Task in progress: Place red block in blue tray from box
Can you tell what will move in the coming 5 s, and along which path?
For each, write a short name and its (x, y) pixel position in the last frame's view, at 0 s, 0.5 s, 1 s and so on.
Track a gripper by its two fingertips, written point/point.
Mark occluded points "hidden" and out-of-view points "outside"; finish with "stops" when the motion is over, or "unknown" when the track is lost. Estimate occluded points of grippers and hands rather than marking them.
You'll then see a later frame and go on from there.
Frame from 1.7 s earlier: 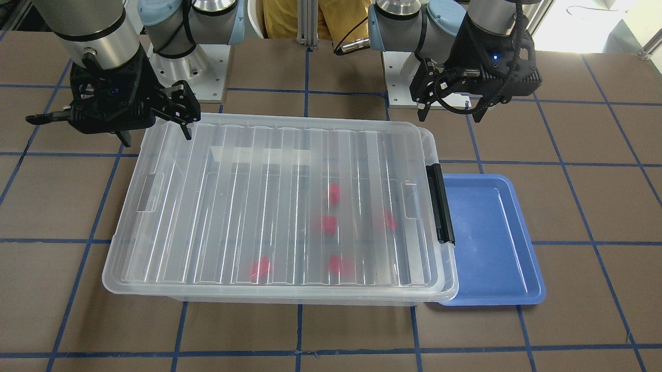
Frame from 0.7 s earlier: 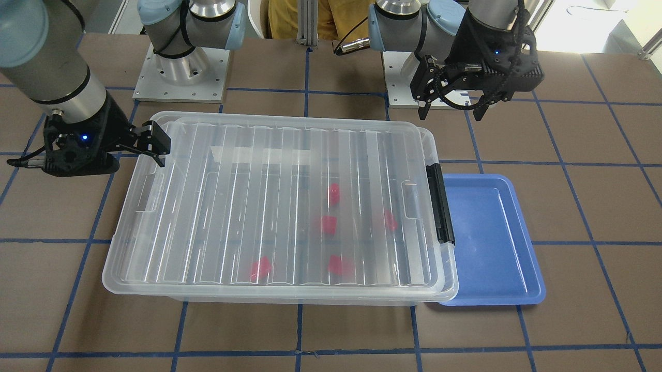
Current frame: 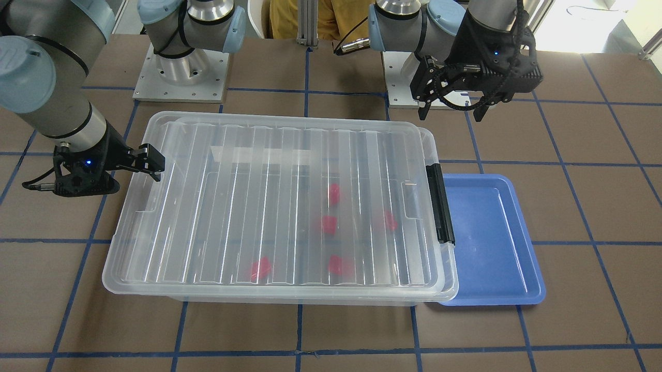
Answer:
clear plastic box lid: (282, 205) (271, 204) (260, 203) (248, 202) (234, 201) (221, 201) (210, 199) (201, 198) (194, 197) stops
robot's left gripper: (473, 119)/(423, 118) (474, 120)/(423, 119) (476, 119)/(427, 118) (476, 124)/(424, 117) (465, 143)/(420, 119) (450, 161)/(424, 125) (442, 183)/(425, 145) (420, 214)/(412, 177) (400, 226)/(398, 190) (395, 239)/(394, 203) (392, 242)/(391, 208)
robot's right gripper: (158, 178)/(113, 182) (151, 183)/(107, 186) (135, 184)/(90, 188) (116, 183)/(70, 187) (104, 181)/(58, 187) (95, 181)/(49, 187) (86, 180)/(40, 187) (73, 179)/(26, 187) (64, 179)/(15, 187) (63, 180)/(14, 189) (59, 179)/(10, 189)

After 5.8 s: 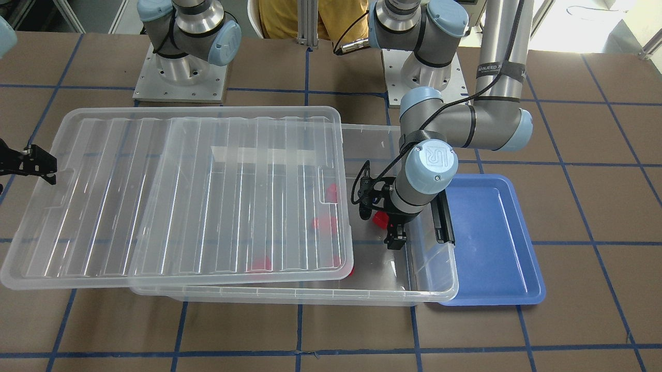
red block: (385, 219) (385, 219) (384, 220) (383, 222) (410, 213) (440, 204) (468, 200) (492, 207) (494, 215) (486, 225) (479, 232)
robot's left gripper: (389, 240)/(388, 206) (384, 237)/(384, 203) (382, 235)/(382, 208) (383, 230)/(382, 220) (385, 235)/(385, 225) (418, 215)/(415, 202) (486, 211)/(479, 200) (506, 214)/(496, 205) (490, 218)/(480, 215) (486, 231)/(475, 230) (504, 232)/(473, 230)
robot's right gripper: (52, 181)/(2, 190) (48, 180)/outside (47, 179)/outside (42, 177)/outside (42, 177)/outside (42, 177)/outside (44, 177)/outside (38, 175)/outside (18, 172)/outside (22, 179)/outside (42, 184)/(3, 186)

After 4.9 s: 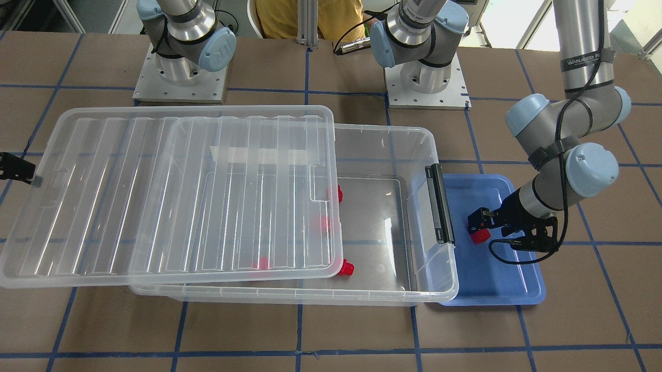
clear plastic box lid: (179, 196) (191, 196) (202, 197) (211, 198) (220, 198) (229, 198) (237, 197) (244, 195) (258, 196) (271, 197) (281, 197)
robot's left gripper: (499, 232)/(472, 230) (520, 207)/(483, 206) (486, 183)/(443, 186) (459, 151)/(411, 154) (454, 144)/(406, 146) (461, 138)/(413, 142) (464, 135)/(417, 139) stops
robot's right gripper: (39, 183)/outside (53, 187)/(15, 188) (59, 188)/(22, 188) (67, 187)/(30, 184) (80, 182)/(45, 176) (91, 179)/(59, 172) (102, 171)/(72, 164) (108, 169)/(79, 161) (114, 172)/(87, 164) (128, 174)/(101, 165) (138, 175)/(111, 165)

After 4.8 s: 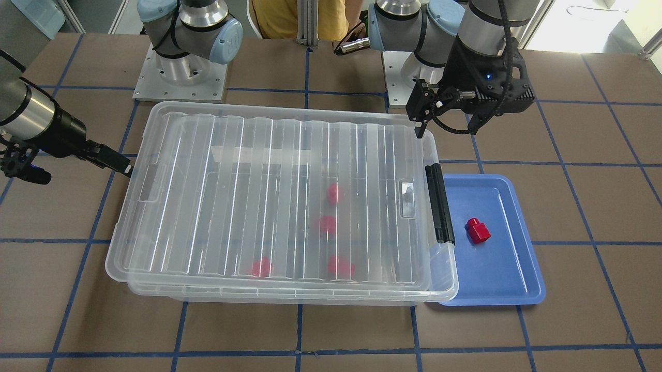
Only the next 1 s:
robot's right gripper: (135, 175)/(107, 165) (140, 177)/(113, 167) (112, 183)/(79, 173)

